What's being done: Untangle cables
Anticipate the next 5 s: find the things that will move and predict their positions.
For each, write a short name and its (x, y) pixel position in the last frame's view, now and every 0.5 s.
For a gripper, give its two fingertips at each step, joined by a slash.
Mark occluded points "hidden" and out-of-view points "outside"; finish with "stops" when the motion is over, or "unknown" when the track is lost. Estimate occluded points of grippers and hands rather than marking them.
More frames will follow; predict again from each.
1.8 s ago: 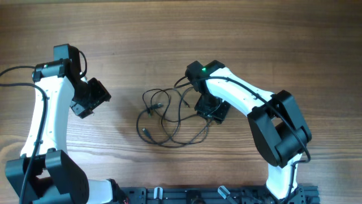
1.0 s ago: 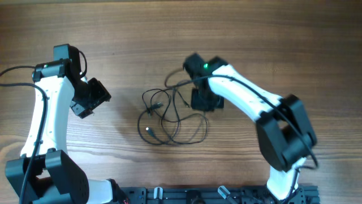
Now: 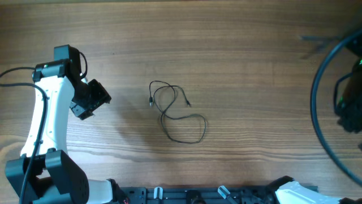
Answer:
thick black cable: (342, 42) (347, 87) (351, 87) stops
thin black cable: (176, 111) (176, 111) (176, 111) (176, 111) (176, 111) (176, 111) (176, 111) (176, 111) (176, 111) (190, 92) (207, 68)
robot's left gripper: (94, 113)/(108, 103) (94, 115)/(108, 104) (94, 114)/(108, 104) (94, 114)/(108, 104) (102, 110)/(117, 100) (101, 102)/(116, 93) (98, 97)/(114, 89) stops
robot's right gripper: outside outside outside outside (274, 45)/(293, 59) (183, 90)/(201, 74) (156, 121)/(177, 107) (151, 129)/(173, 116) (161, 123)/(174, 116) (168, 119)/(168, 119) (178, 108)/(178, 108)

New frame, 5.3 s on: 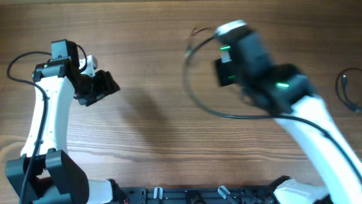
thin black cable: (218, 54) (331, 34) hidden hidden (351, 98) (351, 99) (351, 99) (351, 99) (357, 92) hidden (357, 86)
robot's left gripper: (104, 96)/(119, 89) (176, 78)/(190, 80) (210, 89)/(225, 94) (214, 96)/(229, 101) (213, 99)/(228, 103) (219, 92)/(233, 95) (229, 93)/(242, 97) (236, 101)/(249, 105) (241, 108)/(254, 113) (214, 97)/(228, 99) (151, 84)/(168, 82)
robot's right gripper: (227, 58)/(227, 57) (339, 31)/(339, 31) outside outside outside (317, 72)/(317, 73) (323, 81)/(323, 81) (334, 104)/(334, 105) (361, 105)/(361, 105) (333, 85)/(333, 101) (266, 71)/(279, 79)

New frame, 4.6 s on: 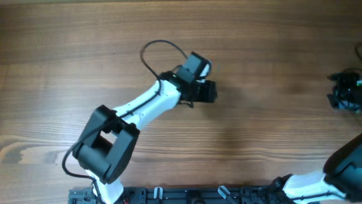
robot's left gripper: (202, 94)/(216, 95) (141, 85)/(159, 83) (107, 105)/(130, 102) (102, 116)/(126, 112) (101, 118)/(125, 115) (101, 119)/(125, 116) (101, 119)/(125, 116) (101, 119)/(125, 116) (101, 119)/(125, 116) (101, 119)/(125, 116) (87, 123)/(110, 119)
robot's right gripper: (328, 77)/(329, 94) (249, 79)/(267, 83) (255, 116)/(287, 106) (265, 164)/(299, 146) (295, 170)/(350, 151) (252, 114)/(290, 97) (241, 112)/(272, 98) (237, 116)/(265, 105) (237, 116)/(265, 105) (262, 107)/(293, 104) (264, 106)/(295, 104)

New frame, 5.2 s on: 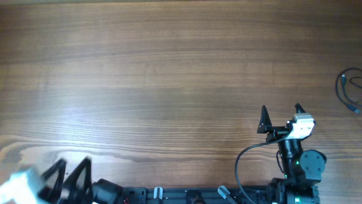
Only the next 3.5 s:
robot's left gripper: (67, 158)/(90, 156) (82, 143)/(109, 143) (104, 98)/(131, 106) (107, 108)/(134, 109) stops

